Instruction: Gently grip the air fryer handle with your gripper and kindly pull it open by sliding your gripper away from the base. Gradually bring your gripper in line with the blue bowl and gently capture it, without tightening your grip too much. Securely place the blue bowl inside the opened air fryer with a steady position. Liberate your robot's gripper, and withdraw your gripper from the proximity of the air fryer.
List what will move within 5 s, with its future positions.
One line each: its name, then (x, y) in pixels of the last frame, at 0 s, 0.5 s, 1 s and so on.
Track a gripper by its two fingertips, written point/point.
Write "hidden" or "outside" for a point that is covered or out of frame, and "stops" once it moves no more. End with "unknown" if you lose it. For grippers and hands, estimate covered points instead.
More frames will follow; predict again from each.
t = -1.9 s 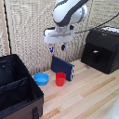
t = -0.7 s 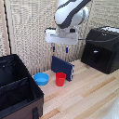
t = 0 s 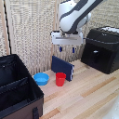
black air fryer basket: (101, 57) (101, 57) (101, 57) (101, 57) (101, 57) (101, 57) (101, 57) (101, 57) (101, 58) (100, 58) (99, 58)
gripper: (73, 52)/(63, 51) (79, 52)/(69, 52) (86, 54)/(77, 54) (91, 57)/(82, 55) (95, 57)/(87, 55) (100, 57)/(92, 55) (98, 59)/(90, 56) (98, 59)/(94, 58) (97, 59)/(93, 59) (96, 59)/(91, 59) (94, 59)/(90, 59)

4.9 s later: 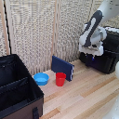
black air fryer basket: (99, 58) (99, 58) (98, 59) (97, 59) (97, 59) (95, 60) (94, 61) (93, 63) (91, 65) stops
gripper: (94, 59)/(90, 59) (94, 59)/(90, 59) (92, 60)/(89, 59) (92, 60)/(88, 59) (90, 60)/(87, 59) (88, 60)/(85, 59) (88, 62)/(85, 60) (84, 65)/(80, 64) (81, 68)/(78, 66) (84, 63)/(77, 61) (85, 54)/(77, 51)

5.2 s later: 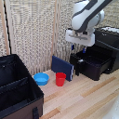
blue bowl: (41, 79) (41, 79) (41, 79) (41, 79) (41, 79) (41, 79) (41, 79) (41, 79) (41, 79) (39, 74) (38, 68)
gripper: (84, 51)/(74, 49) (78, 49)/(67, 49) (68, 53)/(57, 52) (59, 62)/(47, 62) (55, 68)/(44, 68) (54, 70)/(43, 71) (51, 73)/(41, 73) (50, 75)/(40, 75) (50, 78)/(42, 77) (47, 79)/(46, 79) (45, 69)/(45, 69)

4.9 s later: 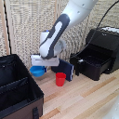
blue bowl: (38, 71) (41, 57) (46, 44) (56, 35) (68, 33) (76, 36) (83, 41) (86, 48) (88, 56) (87, 59) (87, 60)
gripper: (45, 72)/(45, 72) (47, 58)/(46, 58) (54, 45)/(53, 45) (64, 37)/(64, 37) (76, 35)/(75, 35) (83, 39)/(83, 39) (91, 44)/(90, 44) (95, 52)/(95, 52) (95, 60)/(95, 60) (94, 63)/(94, 63) (97, 63)/(92, 60)

